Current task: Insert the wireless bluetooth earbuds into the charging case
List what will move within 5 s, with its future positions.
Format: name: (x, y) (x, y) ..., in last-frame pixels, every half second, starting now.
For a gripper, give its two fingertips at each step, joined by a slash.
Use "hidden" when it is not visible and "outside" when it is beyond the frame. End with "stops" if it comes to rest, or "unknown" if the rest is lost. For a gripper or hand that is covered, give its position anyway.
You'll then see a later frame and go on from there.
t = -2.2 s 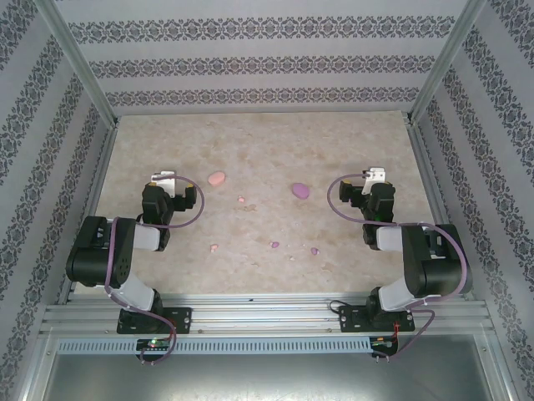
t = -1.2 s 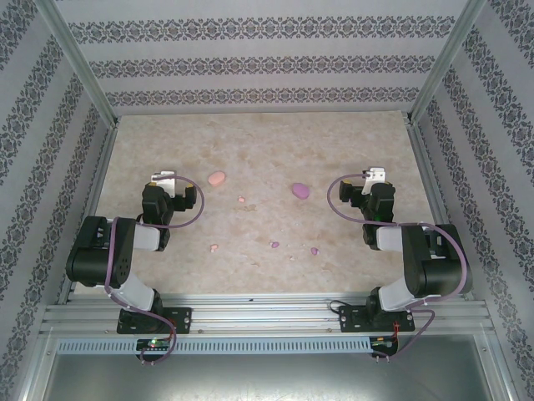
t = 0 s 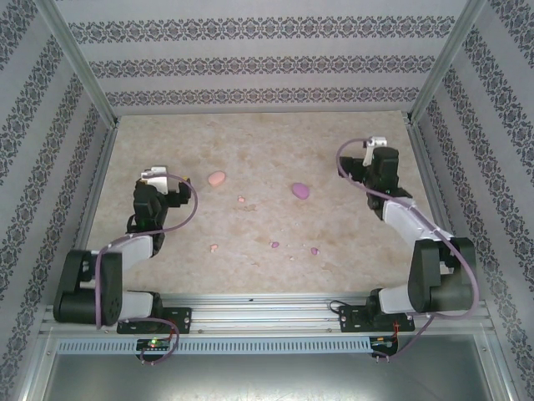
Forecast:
purple charging case: (300, 190) (300, 190) hidden hidden hidden hidden (265, 186) (264, 185) (264, 178) (264, 163) (264, 148)
robot's left gripper: (153, 178)/(182, 178) (169, 176)/(196, 175) (185, 190)/(207, 187) (188, 186)/(211, 183) (189, 182)/(210, 176) (221, 180)/(236, 173) (251, 187)/(262, 180) (260, 185)/(267, 180) (263, 183)/(266, 180) (259, 166)/(261, 163) (257, 147)/(259, 143)
robot's right gripper: (345, 159)/(374, 160) (292, 181)/(310, 178) (287, 193)/(305, 186) (291, 197)/(309, 188) (295, 197)/(303, 192) (278, 195)/(286, 189) (265, 194)/(272, 186) (262, 195)/(269, 188) (262, 194)/(272, 185) (276, 167)/(291, 164) (276, 143)/(286, 153)

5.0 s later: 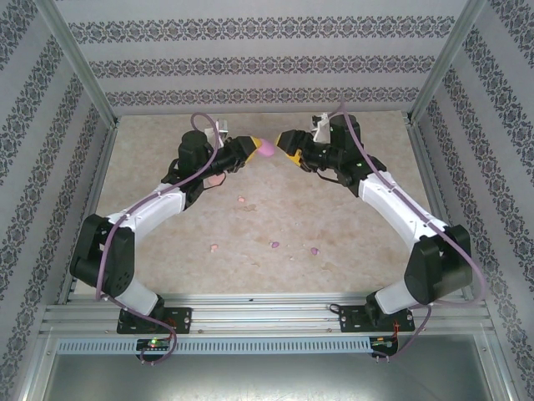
purple charging case: (264, 148) (264, 141) (263, 139) (267, 147) (269, 160) (266, 165) (264, 166) (264, 166) (263, 166) stops
robot's left gripper: (257, 147)/(259, 143) (258, 139)/(260, 135) (254, 138)/(256, 133) (238, 140)/(252, 157) (256, 161)/(261, 180) (262, 158)/(265, 175) (262, 156)/(265, 173) (262, 160)/(265, 176) (262, 160)/(265, 175) (262, 164)/(263, 172) (258, 164)/(259, 172)
robot's right gripper: (276, 143)/(286, 153) (267, 136)/(272, 146) (263, 137)/(264, 141) (271, 146)/(272, 150) (271, 161)/(273, 166) (268, 165)/(270, 169) (267, 166)/(269, 170) (267, 165)/(269, 170) (266, 166)/(268, 170) (266, 159)/(271, 171) (279, 168)/(291, 164)

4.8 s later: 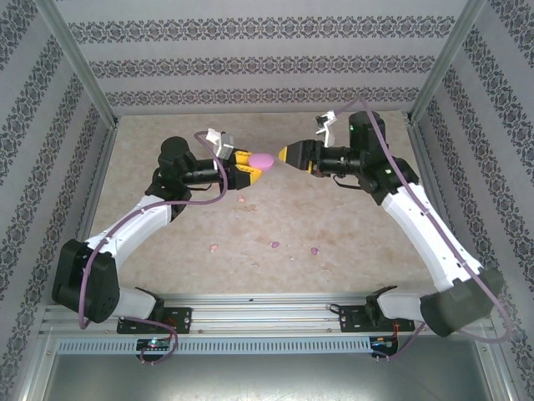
purple charging case: (261, 162) (257, 166) (257, 167) stops
robot's left gripper: (259, 162)/(260, 170) (255, 167)/(256, 175) (256, 168)/(256, 176) (254, 167)/(255, 175) (254, 170)/(255, 177) (254, 170)/(255, 178) stops
robot's right gripper: (280, 156)/(289, 161) (270, 180)/(283, 170) (266, 179)/(277, 169) (263, 179)/(275, 170) (259, 176)/(270, 167) (258, 176)/(269, 165) (258, 174)/(268, 164) (264, 155)/(276, 148) (261, 173)/(271, 157) (258, 176)/(265, 162) (259, 176)/(263, 167)

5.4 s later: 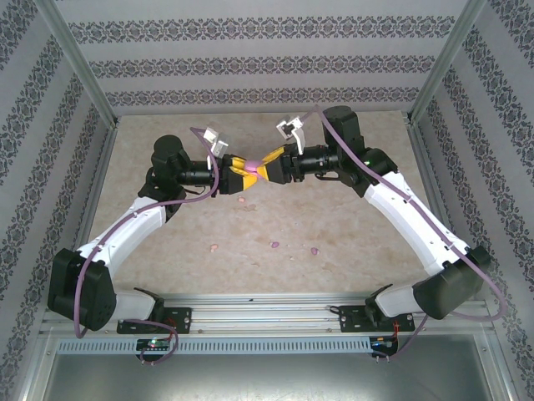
purple charging case: (255, 169) (256, 166) (255, 165) (246, 169) (243, 175) (239, 190) (237, 195) (236, 196) (235, 198) (235, 200) (238, 197)
robot's left gripper: (256, 171)/(256, 178) (256, 172)/(255, 179) (254, 172)/(255, 179) (245, 176)/(247, 181) (241, 183)/(244, 188) (237, 196)/(239, 202) (234, 202)/(237, 209) stops
robot's right gripper: (260, 169)/(264, 163) (267, 153)/(276, 148) (270, 153)/(282, 153) (290, 183)/(301, 189) (284, 231)/(291, 236) (277, 243)/(282, 246) (274, 242)/(278, 246) (269, 239)/(273, 243) (265, 237)/(270, 241) (265, 237)/(268, 239) (279, 224)/(282, 225)

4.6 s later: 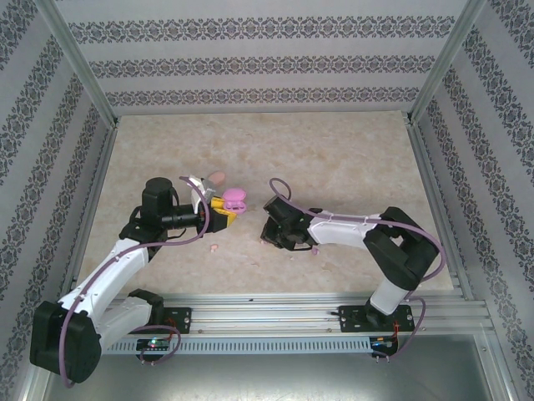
purple charging case: (234, 200) (239, 196) (247, 195) (252, 195) (253, 195) (253, 195) (253, 195) hidden (253, 196) stops
purple earbud: (264, 241) hidden (271, 207) (261, 205) (252, 203) (249, 200) (249, 200) hidden (248, 200) stops
robot's left gripper: (232, 207)/(235, 214) (234, 203)/(237, 209) (247, 201)/(249, 208) (251, 200)/(253, 208) stops
robot's right gripper: (266, 237)/(269, 239) (283, 222)/(285, 224) (282, 208)/(285, 208) (264, 197)/(266, 198) (253, 197)/(256, 197) (249, 195)/(252, 195) (248, 196)/(253, 196) (244, 198)/(255, 197) (252, 197)/(255, 197) (254, 198)/(257, 198) (307, 218)/(312, 220)

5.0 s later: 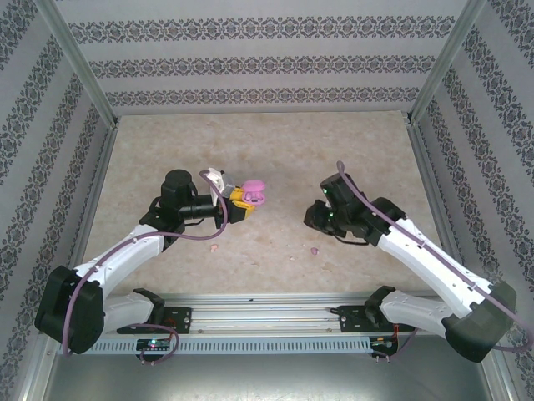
purple earbud: (315, 251) (315, 251) (315, 251) (315, 251) (315, 251) hidden hidden hidden (264, 206) (258, 203) (255, 202)
robot's left gripper: (251, 198)/(253, 206) (250, 202)/(252, 209) (247, 202)/(250, 210) (245, 206)/(248, 214) (245, 207)/(248, 214) (245, 206)/(248, 214) (249, 198)/(252, 206) (250, 199)/(252, 207) stops
robot's right gripper: (307, 219)/(313, 221) (309, 252)/(315, 255) (304, 248)/(312, 247) (311, 253)/(319, 250) (311, 252)/(318, 249) (311, 250)/(315, 248) (306, 237)/(309, 237) (288, 211)/(290, 211) (266, 207)/(268, 206) (263, 203)/(264, 202) (259, 201)/(260, 201)

